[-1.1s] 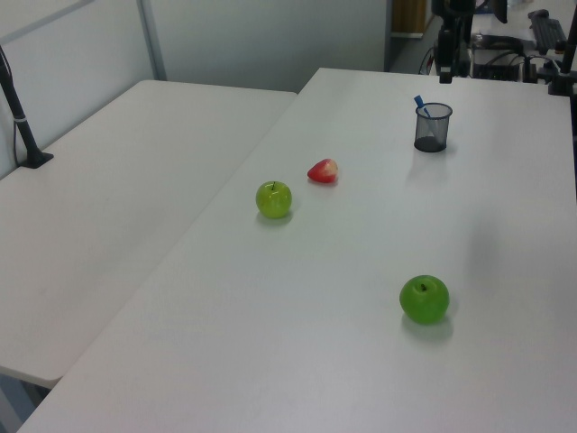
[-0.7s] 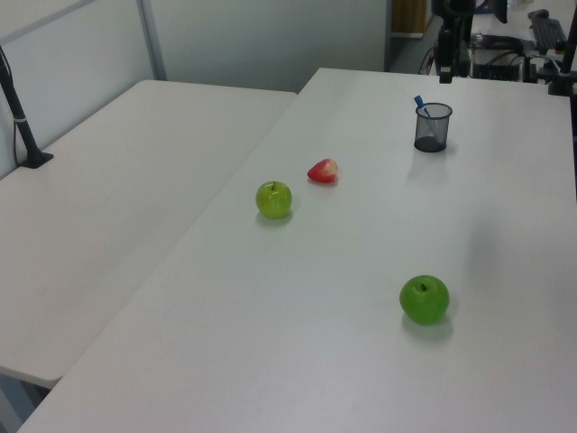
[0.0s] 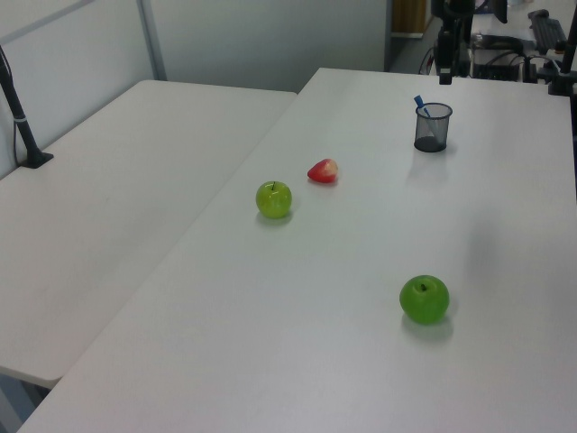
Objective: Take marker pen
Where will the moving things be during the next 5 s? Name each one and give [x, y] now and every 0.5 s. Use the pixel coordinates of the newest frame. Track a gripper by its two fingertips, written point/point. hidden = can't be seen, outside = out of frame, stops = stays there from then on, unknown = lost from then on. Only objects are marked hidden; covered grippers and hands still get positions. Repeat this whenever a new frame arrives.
blue and white marker pen: [429, 121] [429, 121] [429, 121] [429, 121] [429, 121] [429, 121] [429, 121] [432, 120] [433, 119] [431, 109] [427, 80]
gripper: [452, 64]/[445, 84] [458, 54]/[447, 73] [468, 41]/[451, 57] [463, 43]/[445, 58] [440, 65]/[422, 79] [430, 85]/[416, 101] [424, 93]/[412, 109] [420, 100]/[414, 109] [418, 103]/[415, 106] [417, 99]/[415, 103] [415, 66]/[412, 69]

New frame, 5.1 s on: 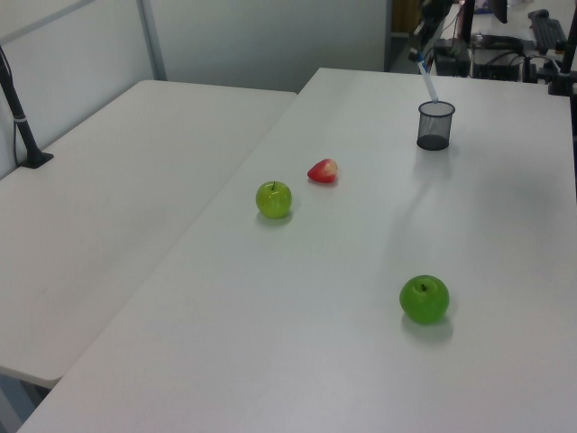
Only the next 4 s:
blue and white marker pen: [426, 77] [421, 64] [406, 94] [408, 127] [421, 164] [427, 194] [424, 214] [419, 231] [419, 232]
gripper: [415, 59]/[412, 62] [415, 35]/[412, 38] [387, 72]/[384, 75] [385, 105]/[383, 108] [398, 148]/[396, 152] [401, 177]/[399, 181] [402, 193]/[400, 198] [403, 194]/[398, 205] [399, 177]/[390, 197]

